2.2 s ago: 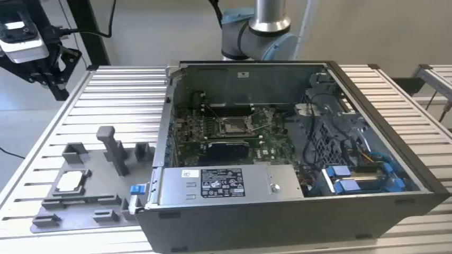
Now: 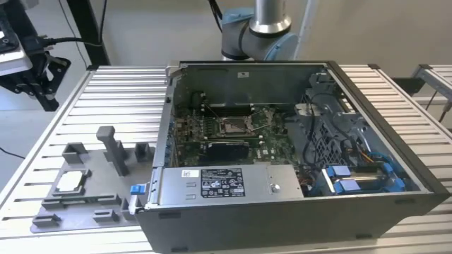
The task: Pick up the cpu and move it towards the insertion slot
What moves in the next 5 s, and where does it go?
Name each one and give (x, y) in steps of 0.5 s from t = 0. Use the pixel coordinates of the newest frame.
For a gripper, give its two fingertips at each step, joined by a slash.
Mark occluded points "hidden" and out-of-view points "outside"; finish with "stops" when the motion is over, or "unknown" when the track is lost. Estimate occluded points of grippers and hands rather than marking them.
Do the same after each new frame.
black two-finger gripper: (49, 109)/(54, 108) (45, 111)/(50, 109) (41, 112)/(46, 111) (37, 114)/(43, 112) (33, 113)/(46, 112) (27, 113)/(50, 112) (22, 112)/(54, 111) (21, 114)/(56, 113) (23, 116)/(57, 115) (24, 119)/(58, 118) (25, 122)/(58, 120)

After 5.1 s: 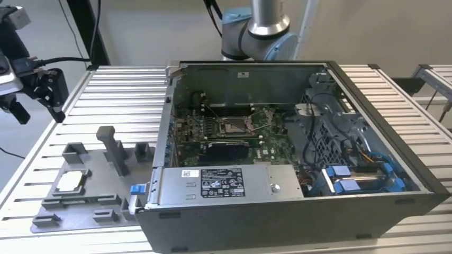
black two-finger gripper: (25, 122)/(59, 121) (28, 125)/(61, 124) (31, 129)/(63, 127) (34, 132)/(65, 131) (36, 136)/(66, 134) (38, 140)/(68, 138) (40, 144)/(70, 142) (42, 148)/(71, 146) (43, 151)/(72, 149) (43, 155)/(72, 153) (44, 160)/(73, 159)

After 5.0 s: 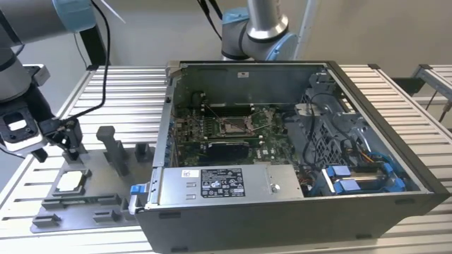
black two-finger gripper: (44, 160)/(73, 159) (45, 164)/(74, 163) (47, 168)/(75, 166) (48, 170)/(77, 169) (50, 173)/(79, 171) (52, 176)/(80, 174) (53, 179)/(81, 177) (54, 181)/(82, 179) (55, 182)/(82, 180) stops

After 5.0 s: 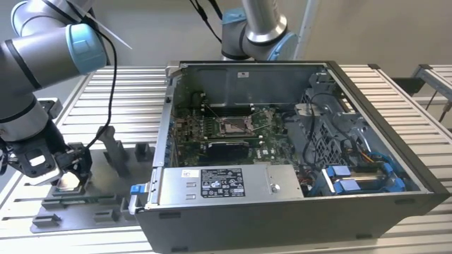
silver square CPU: (70, 181) (70, 181) (70, 181) (70, 181) (67, 179) (65, 176) (62, 172) (57, 167) (52, 161) (47, 156) (42, 150)
black two-finger gripper: (56, 184)/(83, 182) (56, 184)/(83, 182) (57, 184)/(83, 182) (59, 183)/(81, 182) (56, 181)/(79, 180) (54, 178)/(77, 177) (51, 175)/(75, 174) (46, 169)/(70, 168) (41, 163)/(66, 162) (36, 157)/(62, 156) (31, 151)/(57, 150)

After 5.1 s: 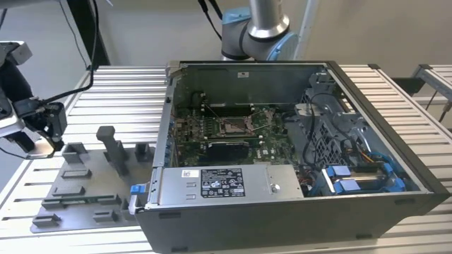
silver square CPU: (41, 149) (34, 141) (28, 134) (21, 125) (17, 121) (17, 119) (19, 119) (21, 118) (23, 117) (28, 116) (36, 115)
black two-finger gripper: (30, 150)/(56, 149) (23, 142)/(51, 141) (17, 134)/(46, 133) (9, 126)/(39, 125) (6, 122)/(37, 121) (6, 120)/(37, 120) (7, 120)/(38, 119) (9, 119)/(40, 118) (10, 118)/(41, 117) (16, 117)/(46, 117) (24, 116)/(54, 116)

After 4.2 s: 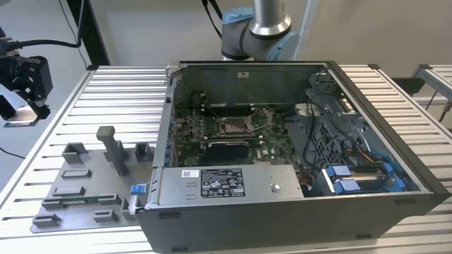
silver square CPU: (23, 116) (31, 115) (39, 114) (48, 113) (58, 112) (69, 111) (79, 111) (89, 110) (101, 109) (114, 108) (129, 108)
black two-finger gripper: (11, 118)/(42, 117) (19, 117)/(49, 116) (27, 116)/(57, 115) (36, 115)/(66, 114) (46, 114)/(75, 113) (56, 113)/(85, 112) (67, 112)/(95, 111) (77, 111)/(105, 110) (89, 110)/(117, 110) (102, 110)/(130, 109) (116, 110)/(143, 109)

